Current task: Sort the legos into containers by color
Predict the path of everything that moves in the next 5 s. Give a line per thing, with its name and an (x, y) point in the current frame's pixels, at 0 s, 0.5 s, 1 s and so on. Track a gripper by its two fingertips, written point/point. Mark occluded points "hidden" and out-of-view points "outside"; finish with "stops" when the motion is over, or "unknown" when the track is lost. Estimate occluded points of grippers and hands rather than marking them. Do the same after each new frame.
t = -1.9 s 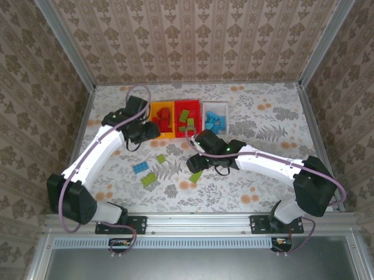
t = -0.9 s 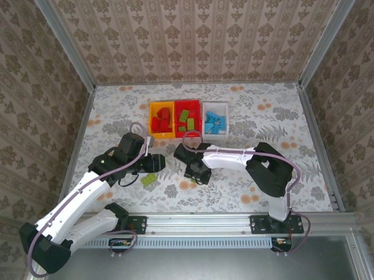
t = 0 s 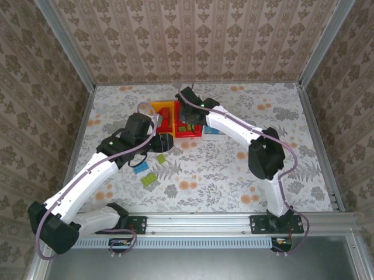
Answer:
small green lego brick: (161, 159) (161, 159) (161, 159) (161, 157) (162, 156) (163, 154) hidden hidden hidden (195, 112) (195, 112)
robot's left gripper: (161, 140)/(171, 140) (161, 136)/(171, 136) (147, 143)/(157, 140) (148, 157)/(160, 151) (155, 162)/(166, 157) (159, 156)/(164, 154) (188, 114)/(193, 113) (194, 113)/(199, 112) (190, 114)/(200, 112) (153, 121)/(164, 117) (121, 161)/(132, 154)
robot's right gripper: (185, 117)/(190, 118) (182, 117)/(193, 118) (189, 122)/(204, 122) (182, 149)/(194, 143) (180, 153)/(193, 144) (184, 149)/(196, 141) (207, 120)/(221, 119) (204, 119)/(218, 118) (202, 121)/(216, 120) (172, 162)/(182, 150) (149, 174)/(156, 161)

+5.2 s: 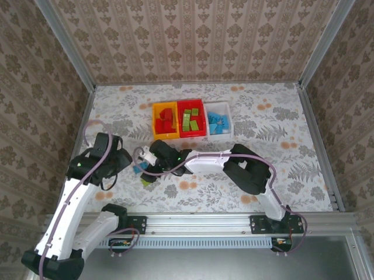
blue lego brick: (140, 167) (140, 167) (141, 164) (142, 160) hidden hidden (216, 118) stops
long green lego brick: (148, 179) (148, 179) (149, 179) (150, 180) (150, 180) (150, 180) (150, 180) (150, 180) (150, 180) (150, 180) (158, 183)
robot's left gripper: (115, 166)/(126, 158) (109, 172)/(120, 164) (109, 172)/(120, 164) (112, 170)/(123, 162) (146, 150)/(157, 145) (183, 129)/(194, 128) (195, 125)/(207, 126) (160, 151)/(174, 148) (140, 175)/(155, 171) (144, 175)/(161, 171) (155, 183)/(167, 180)
robot's right gripper: (143, 174)/(151, 160) (139, 173)/(148, 159) (140, 166)/(147, 158) (147, 161)/(151, 157) (186, 121)/(191, 119) (214, 114)/(220, 114) (213, 117)/(224, 118) (202, 127)/(216, 123) (189, 165)/(199, 154) stops

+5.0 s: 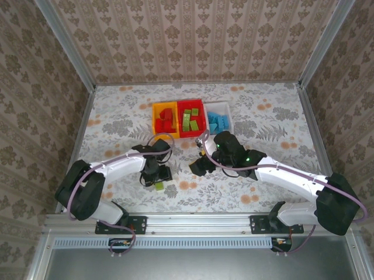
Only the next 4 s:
long green lego brick: (158, 183) (161, 178) (186, 131) (194, 116) stops
robot's left gripper: (154, 183)/(167, 180) (158, 178)/(164, 177) (185, 127)/(191, 126) (188, 115)/(197, 113) (180, 116)/(191, 113) (117, 135)/(135, 122) (102, 152)/(123, 146) (105, 137)/(126, 133) (106, 132)/(127, 129)
robot's right gripper: (190, 165)/(200, 155) (189, 166)/(198, 156) (209, 122)/(223, 119) (213, 117)/(227, 116) (214, 123)/(228, 121) (231, 119)/(253, 118) (257, 136)/(279, 138) (255, 132)/(275, 134) (254, 129)/(275, 131)

